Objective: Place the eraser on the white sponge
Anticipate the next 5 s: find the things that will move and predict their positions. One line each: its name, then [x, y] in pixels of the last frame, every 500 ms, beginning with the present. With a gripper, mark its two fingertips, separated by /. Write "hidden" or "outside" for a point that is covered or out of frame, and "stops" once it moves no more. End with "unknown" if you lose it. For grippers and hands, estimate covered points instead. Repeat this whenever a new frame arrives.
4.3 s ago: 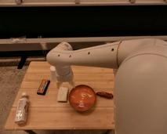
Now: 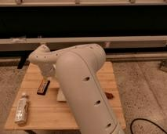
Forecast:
robot's right gripper: [45, 83]/[58, 81] [45, 84]/[58, 81] [45, 84]/[58, 82] [44, 83]/[58, 82] [39, 84]/[53, 82] [36, 87]/[50, 84] [34, 90]/[48, 87] [40, 89]/[44, 87] [42, 86]/[43, 86] [42, 85]/[46, 84] [37, 86]/[50, 83]

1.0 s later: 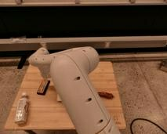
robot's right gripper: [45, 84]/[58, 82] [44, 83]/[58, 82] [39, 84]/[53, 82] [36, 87]/[50, 84] [34, 90]/[48, 87] [40, 89]/[44, 87] [42, 86]/[43, 86] [42, 85]/[46, 84] [37, 86]/[50, 83] [35, 86]/[53, 82] [36, 86]/[53, 82]

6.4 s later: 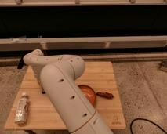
black and orange eraser: [46, 87] [45, 85] [44, 83] [43, 81] [44, 80] [45, 78] [52, 78] [60, 78] [63, 80] [62, 82] [64, 83]
robot's right gripper: [42, 87]/[47, 86] [44, 87]/[45, 87] [43, 85]/[44, 84] [40, 79]/[41, 79] [40, 77]/[41, 76] [42, 77]/[43, 76] [50, 77]/[51, 76] [58, 75]/[59, 74] [61, 78]/[62, 78] [59, 79]/[60, 79] [60, 81]/[61, 80]

